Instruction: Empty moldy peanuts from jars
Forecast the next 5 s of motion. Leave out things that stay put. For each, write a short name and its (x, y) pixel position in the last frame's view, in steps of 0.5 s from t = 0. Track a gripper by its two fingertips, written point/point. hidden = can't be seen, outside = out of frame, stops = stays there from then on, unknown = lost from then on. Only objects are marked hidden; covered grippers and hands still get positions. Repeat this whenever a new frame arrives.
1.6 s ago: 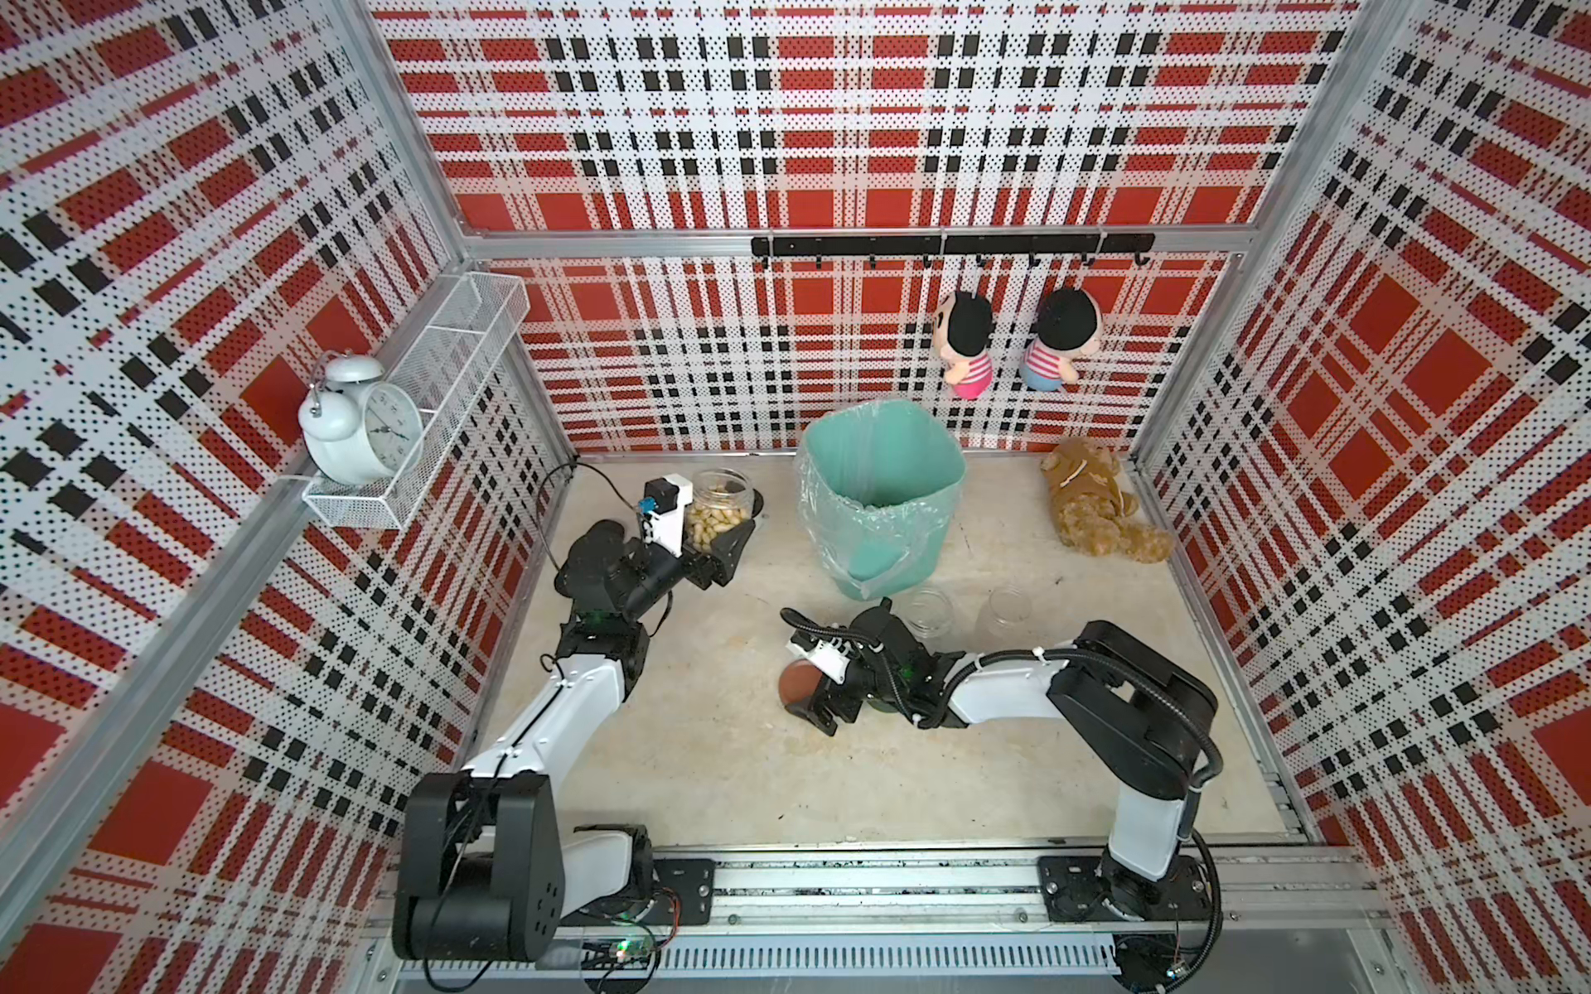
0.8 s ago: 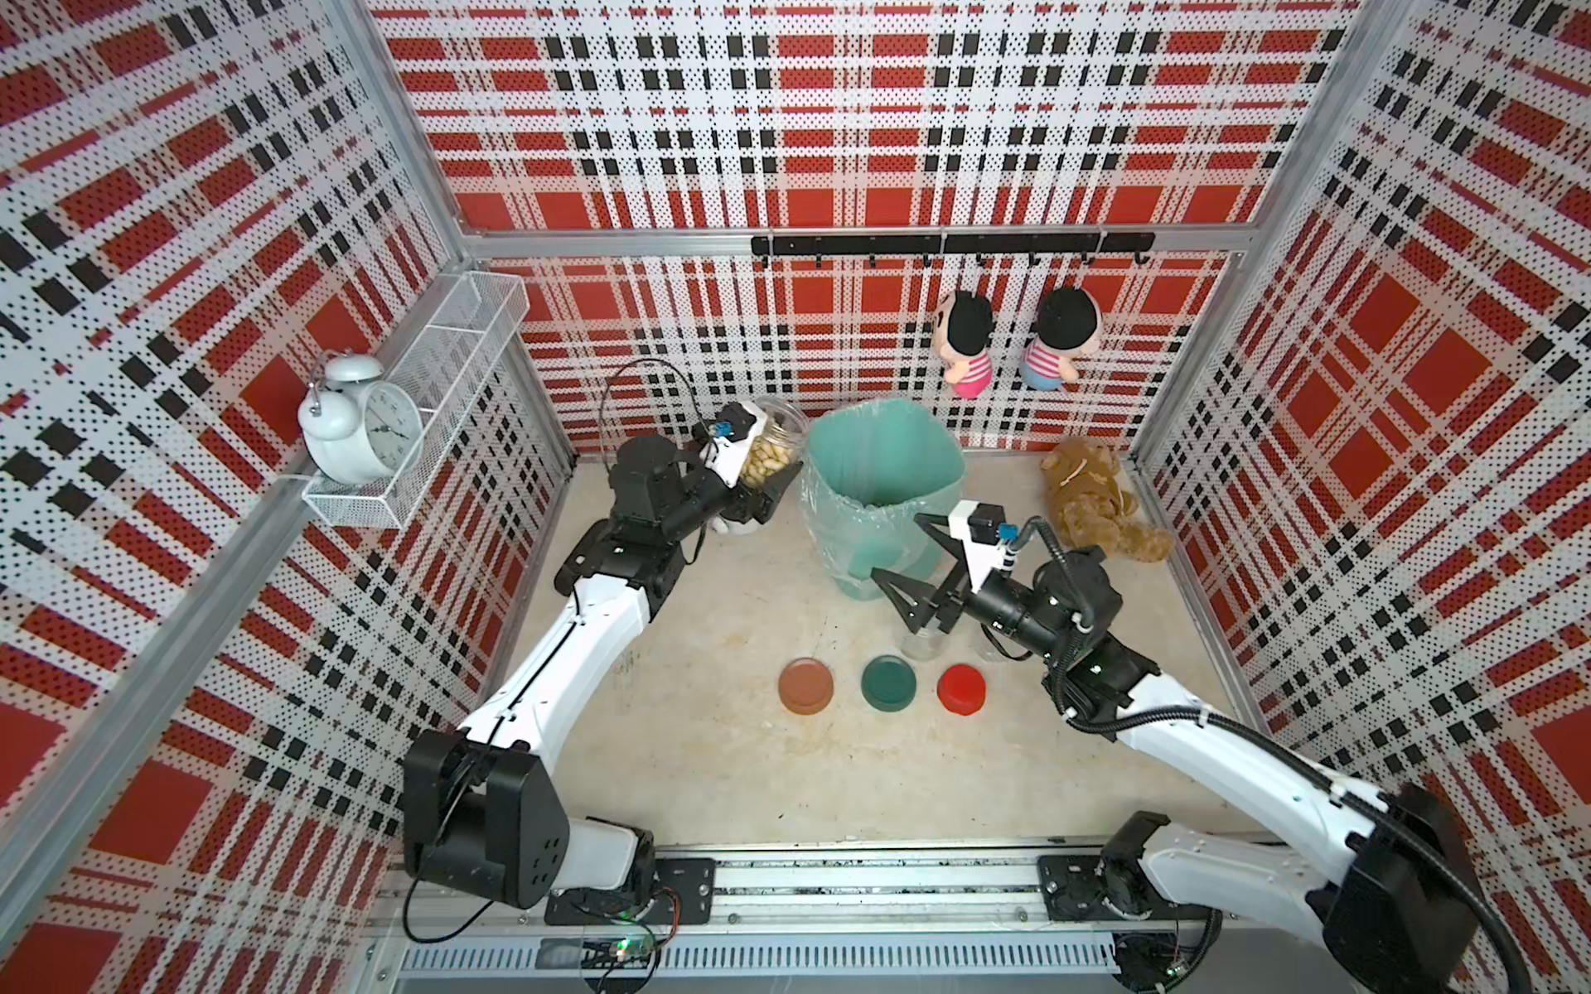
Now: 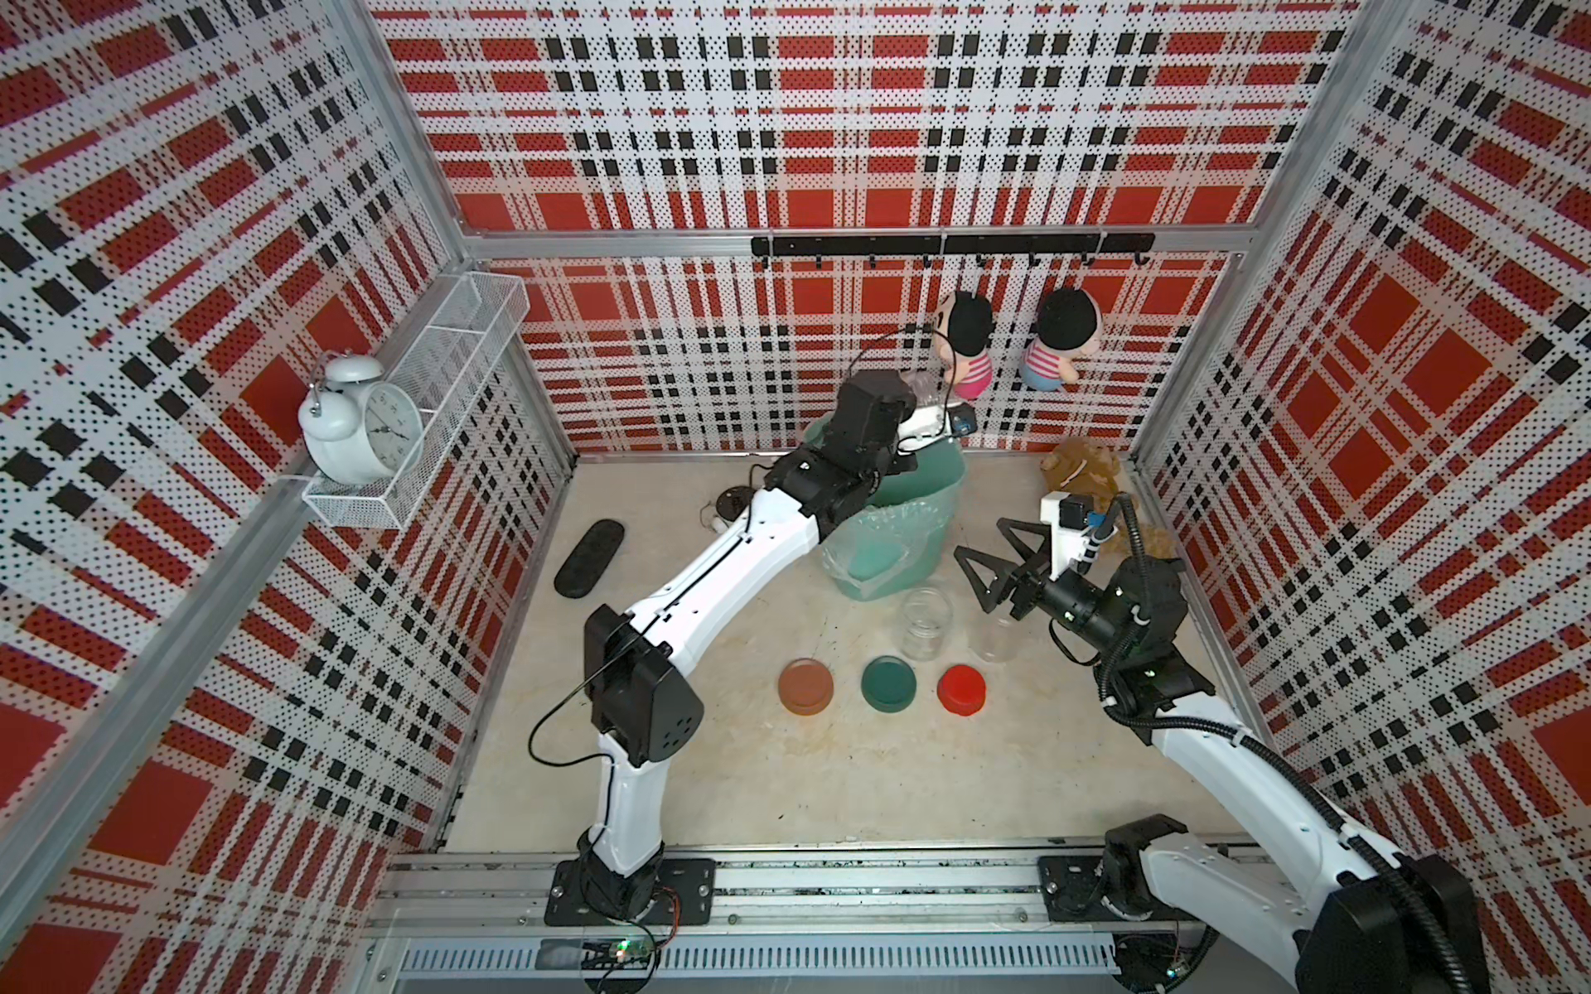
clear plastic peanut jar: (900, 417) (880, 417) (860, 417) (853, 415) (820, 397) (796, 437) (827, 423) (835, 406) (808, 439) (803, 377) (791, 442)
robot's left gripper: (885, 374)/(898, 432) (868, 396)/(846, 447) (867, 404)/(828, 445) (879, 385)/(841, 426) (847, 361)/(812, 406) (813, 407)/(778, 450) (846, 375)/(810, 418) (859, 387)/(822, 428) (831, 415)/(797, 456) (825, 347)/(792, 393) (806, 418)/(777, 462)

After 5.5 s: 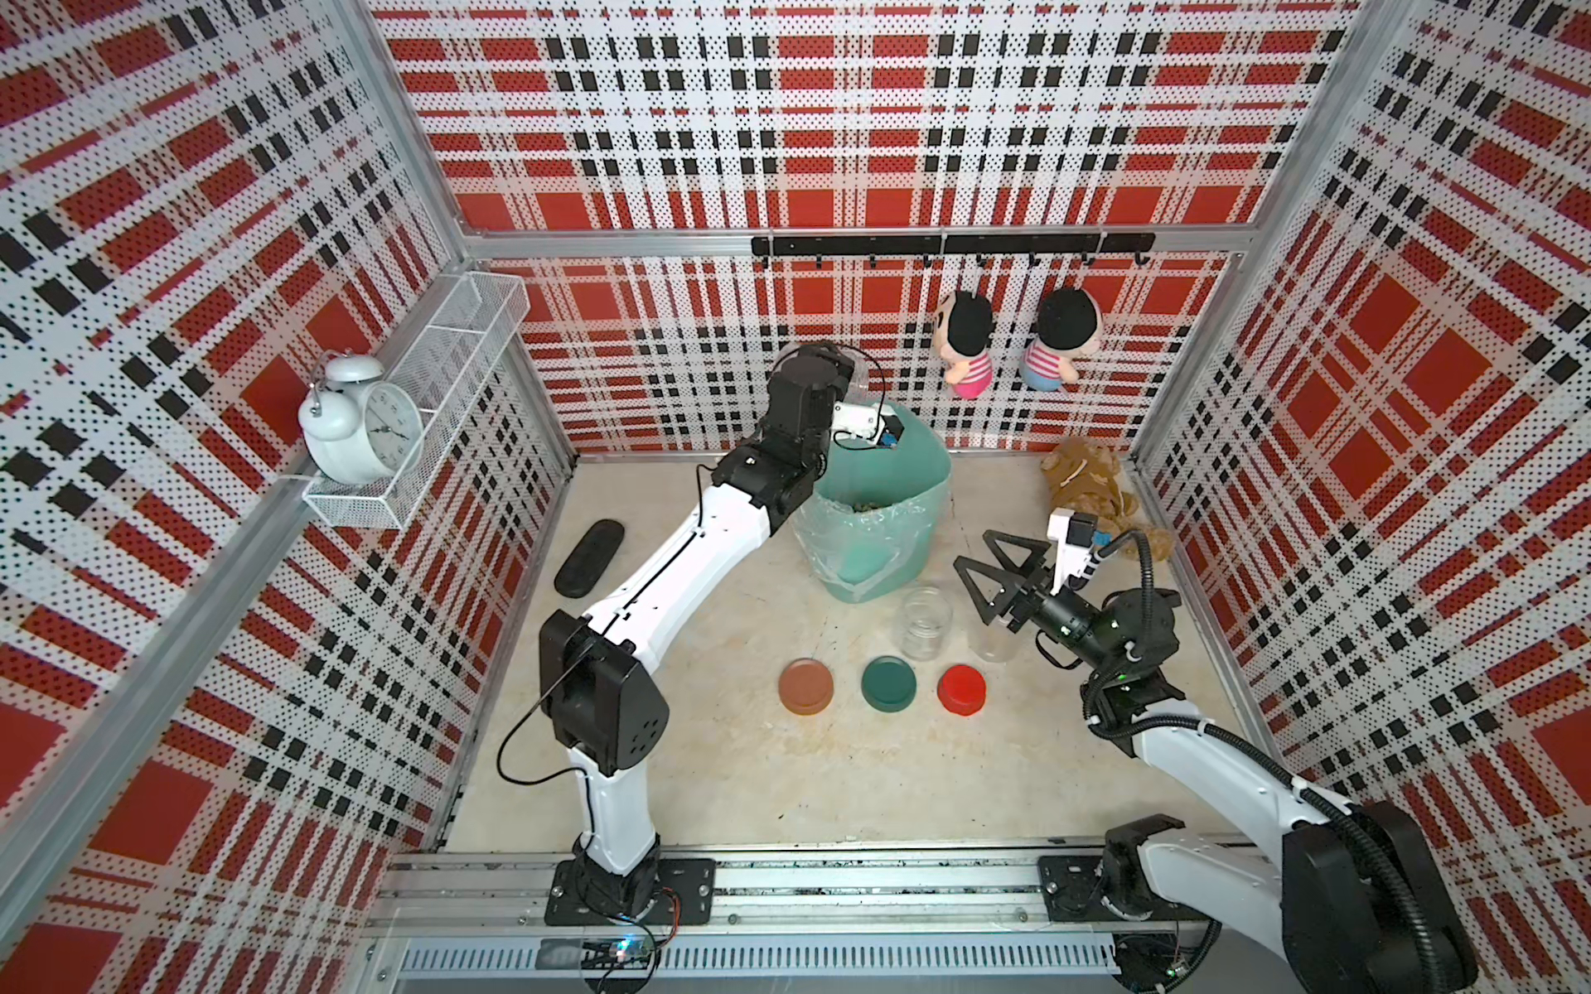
clear plastic peanut jar: (810, 383) (805, 405) (795, 410) (791, 406) (803, 416) (801, 399) (788, 431) (784, 440) (813, 465) (835, 474) (843, 480)
robot's left gripper: (829, 347)/(811, 401) (828, 397)/(816, 454) (802, 381)/(785, 438) (799, 387)/(778, 442) (814, 424)/(782, 471) (817, 356)/(787, 408) (809, 404)/(799, 461) (785, 403)/(806, 461) (809, 441)/(834, 498) (829, 446)/(852, 507) (840, 455)/(861, 517)
robot's right gripper: (959, 560)/(986, 535) (959, 560)/(986, 536) (950, 563)/(976, 539) (952, 562)/(979, 537) (951, 562)/(978, 538) (951, 562)/(977, 538) (950, 557)/(977, 532) (949, 542)/(980, 513) (939, 498)/(971, 469) (887, 491)/(911, 469) (868, 484)/(885, 471)

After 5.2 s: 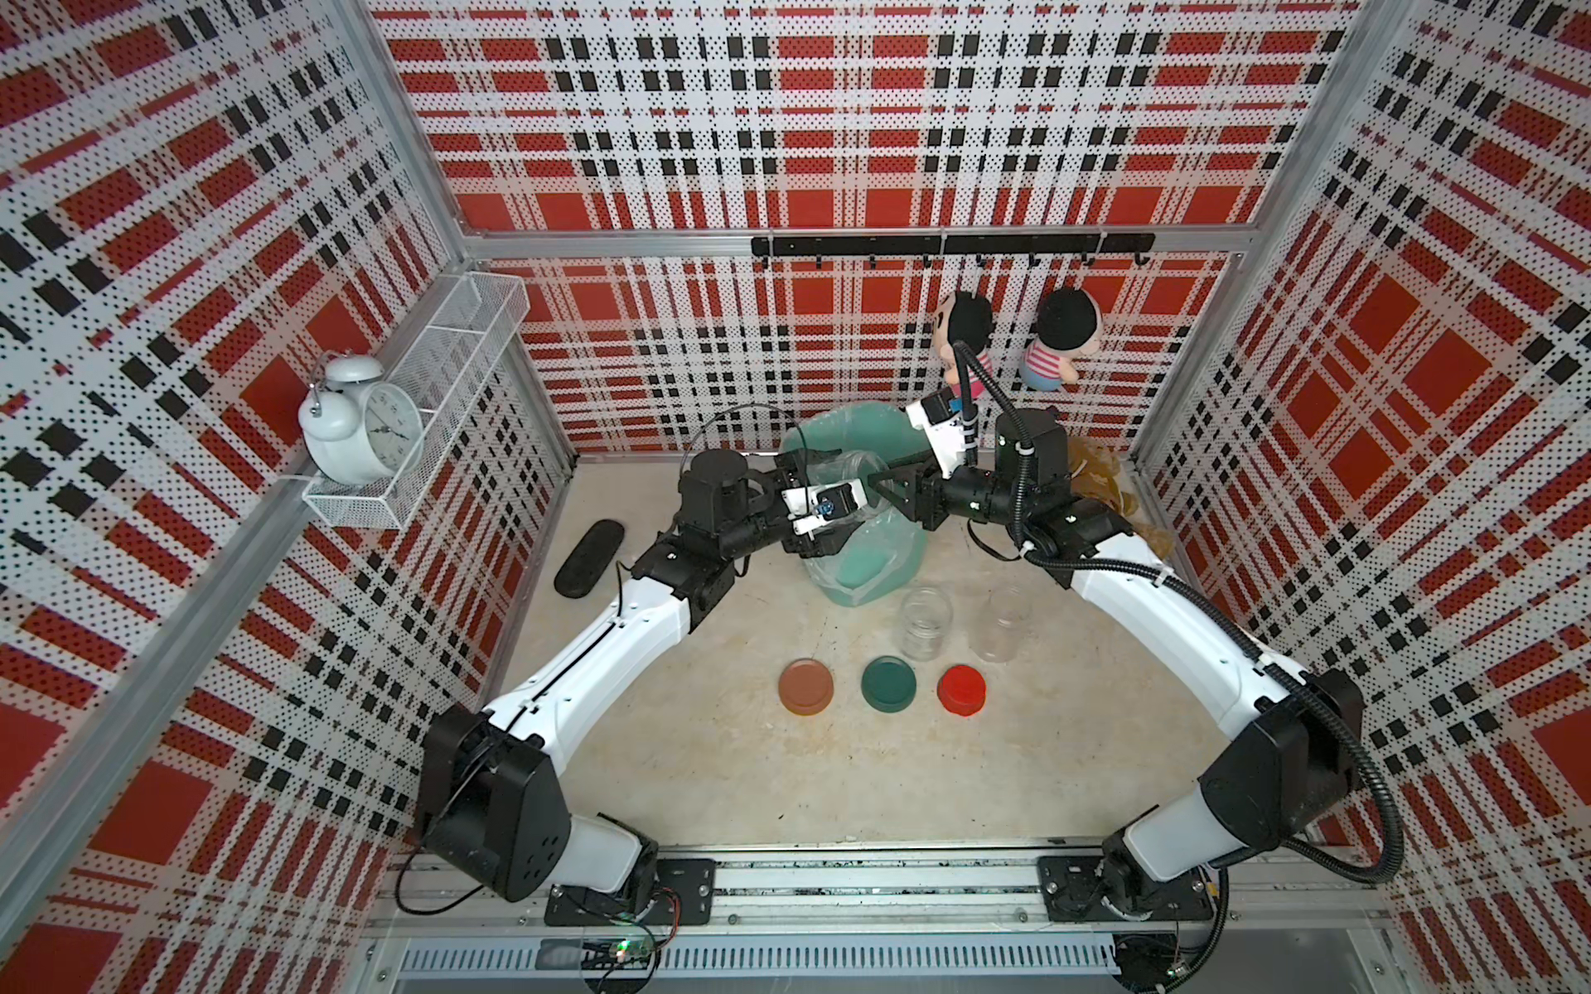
clear plastic peanut jar: (845, 482) (850, 489) (853, 493) (852, 497) (852, 498) (862, 490) (870, 506) (829, 546) (785, 598) (782, 622) (782, 624)
robot's left gripper: (842, 457)/(863, 519) (851, 463)/(870, 526) (852, 467)/(869, 531) (847, 461)/(869, 531) (824, 473)/(854, 541) (786, 499)/(822, 559) (699, 505)/(752, 550) (614, 499)/(682, 516) (576, 519)/(645, 519) stops
robot's right gripper: (867, 481)/(880, 470) (860, 487)/(873, 476) (867, 486)/(874, 480) (869, 487)/(876, 482) (873, 490)/(879, 485) (886, 478)/(892, 474) (905, 485)/(912, 479) (843, 514)/(849, 505) (780, 573)/(782, 563) (785, 600)/(786, 591) (783, 601)/(784, 592)

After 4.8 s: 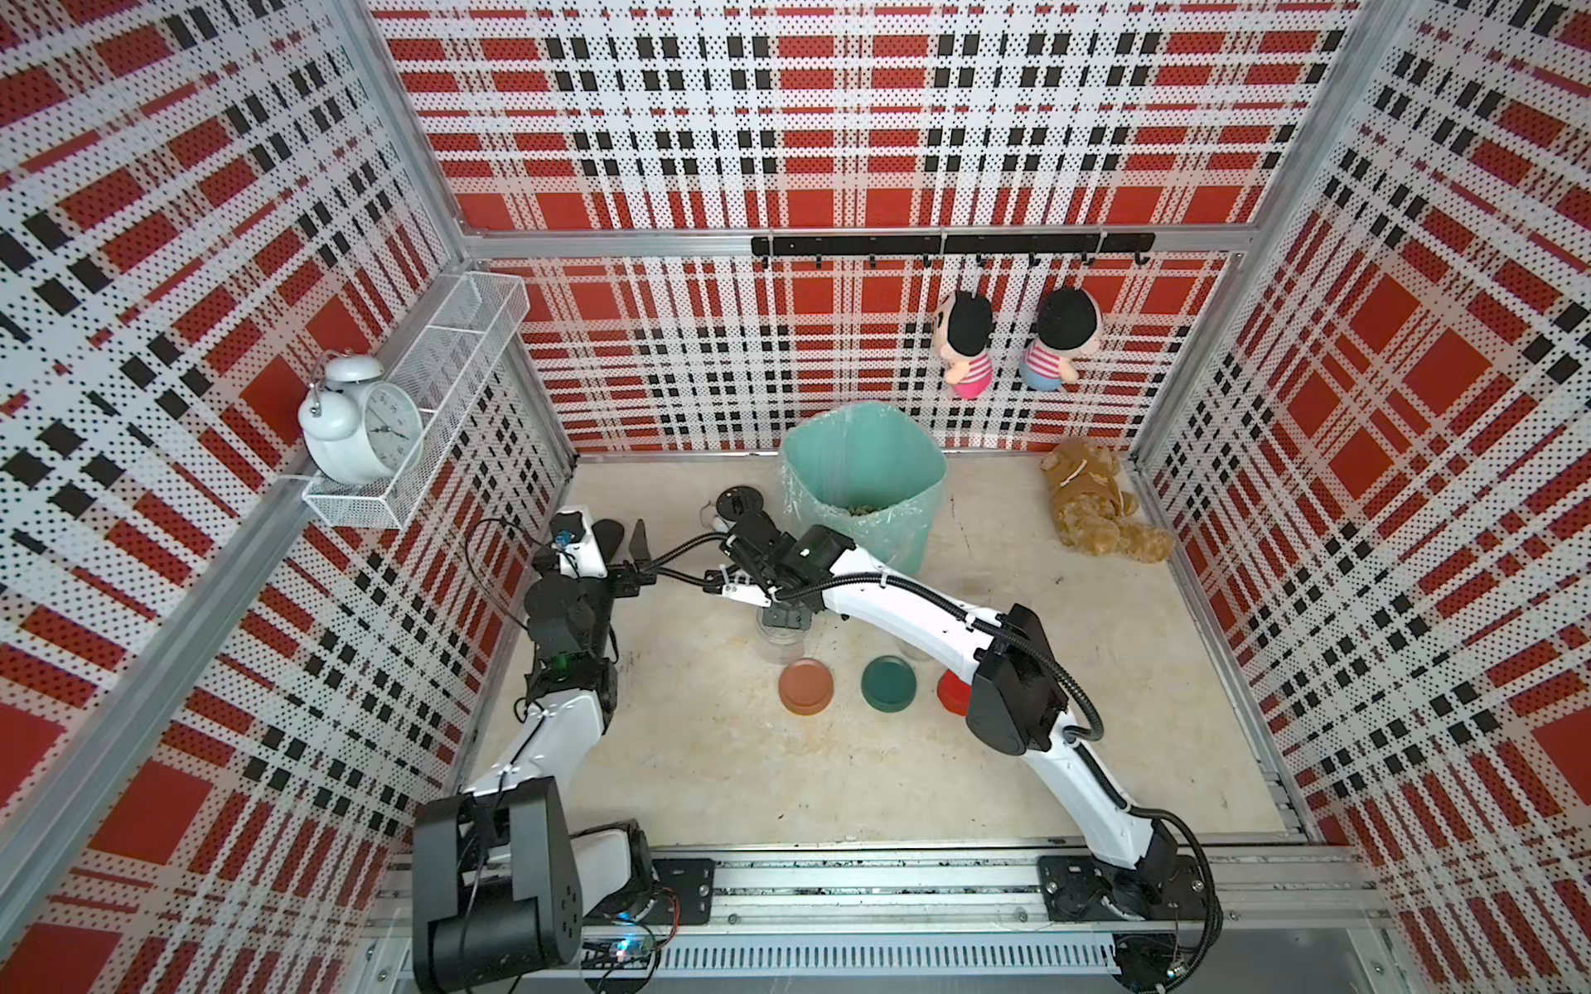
robot's left gripper: (572, 531)/(639, 525) (572, 531)/(640, 525) (573, 530)/(641, 525) (575, 531)/(642, 526) (586, 529)/(652, 526) (609, 525)/(676, 523) (622, 532)/(690, 528) (620, 562)/(687, 551) (615, 567)/(681, 552) (608, 570)/(674, 553) (600, 569)/(665, 550)
robot's right gripper: (784, 600)/(786, 590) (780, 599)/(781, 589) (768, 596)/(774, 563) (760, 600)/(776, 538) (757, 571)/(784, 507) (911, 444)/(979, 412) (1069, 524)/(1135, 542) (1090, 556)/(1152, 584) (1083, 571)/(1145, 596) (1077, 575)/(1140, 595) (1062, 578)/(1127, 592)

